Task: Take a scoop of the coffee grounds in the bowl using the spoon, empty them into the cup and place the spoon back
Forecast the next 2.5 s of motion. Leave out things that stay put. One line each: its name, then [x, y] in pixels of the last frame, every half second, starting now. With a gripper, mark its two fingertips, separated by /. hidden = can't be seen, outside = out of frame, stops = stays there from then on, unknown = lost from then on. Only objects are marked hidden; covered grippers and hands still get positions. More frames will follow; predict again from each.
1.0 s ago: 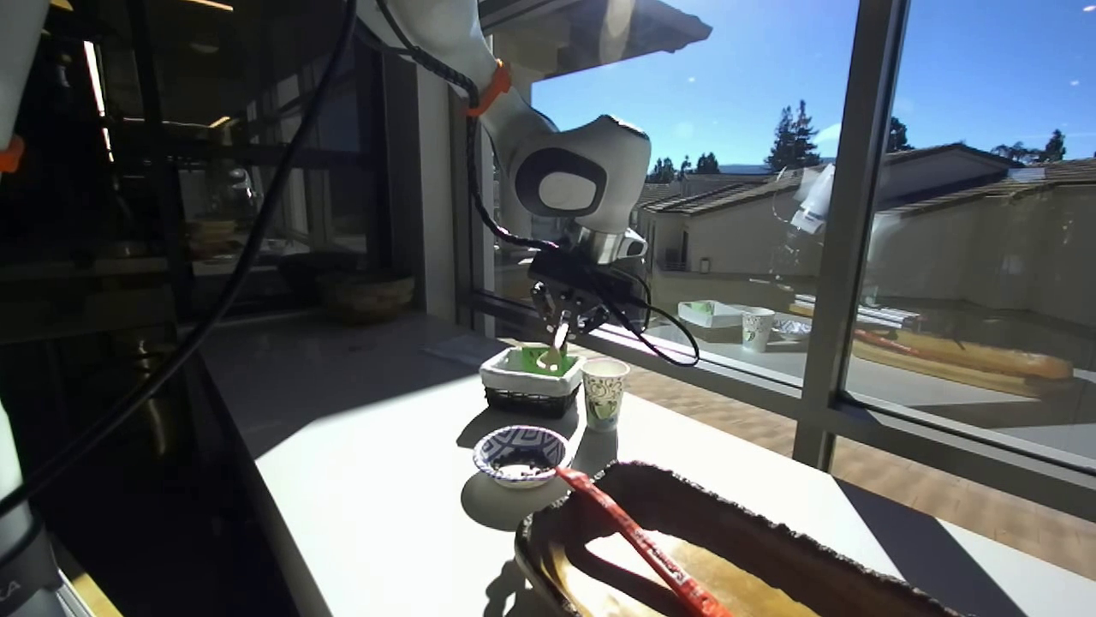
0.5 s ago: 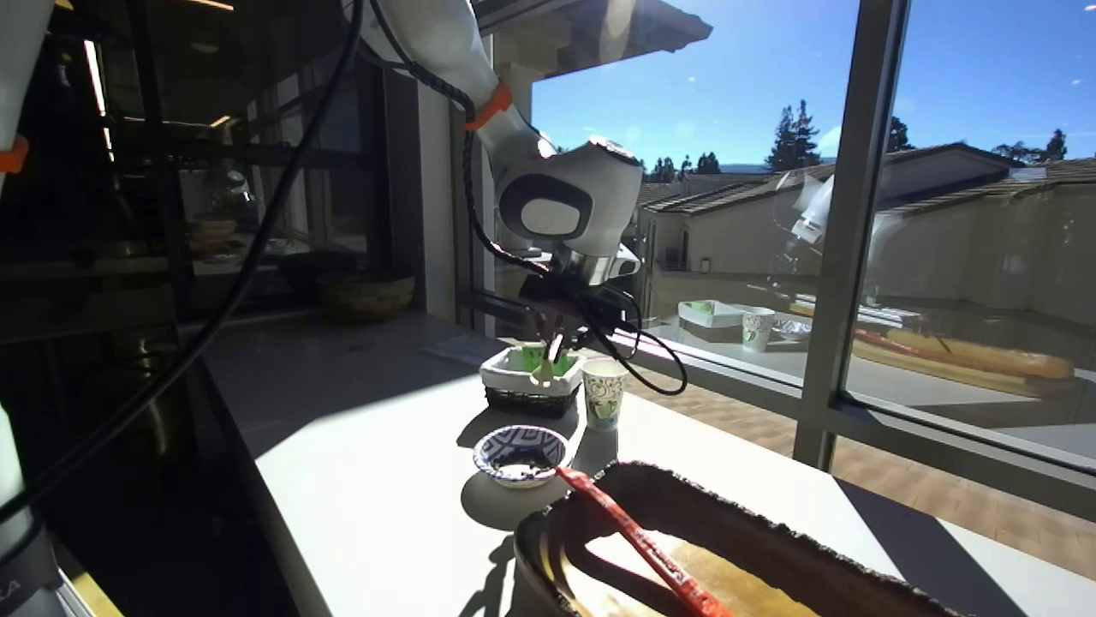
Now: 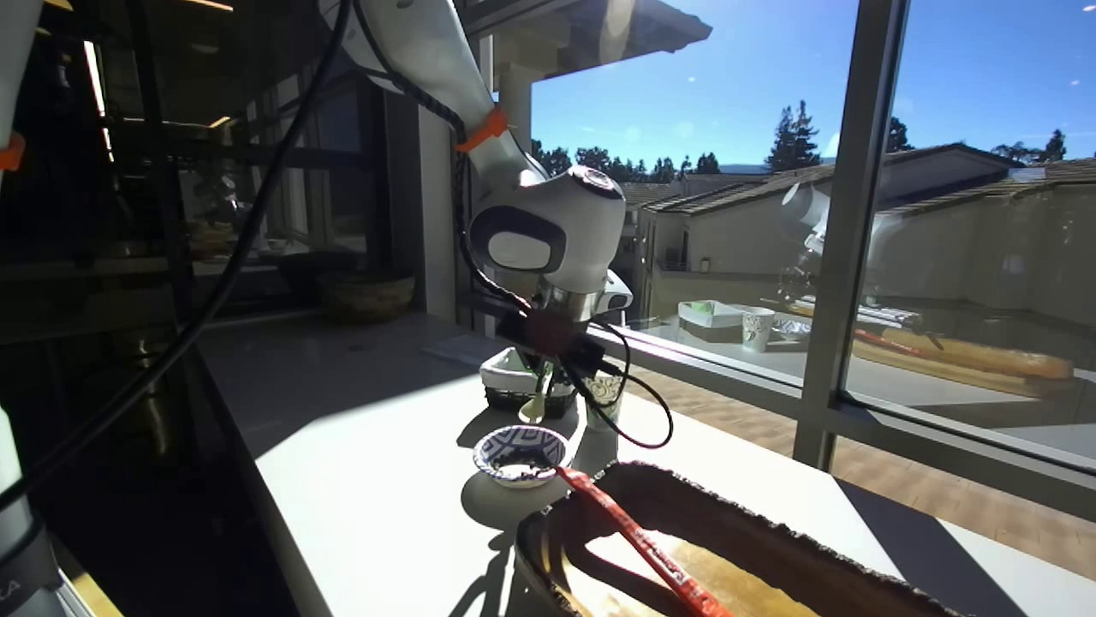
pale plastic spoon: [538, 398] [531, 418] [524, 438] [523, 452] stops
gripper: [548, 393]/[541, 390] [545, 409]/[538, 406] [539, 428]/[531, 425] [535, 443]/[528, 439] [555, 425]/[523, 414] [585, 367]/[530, 352]

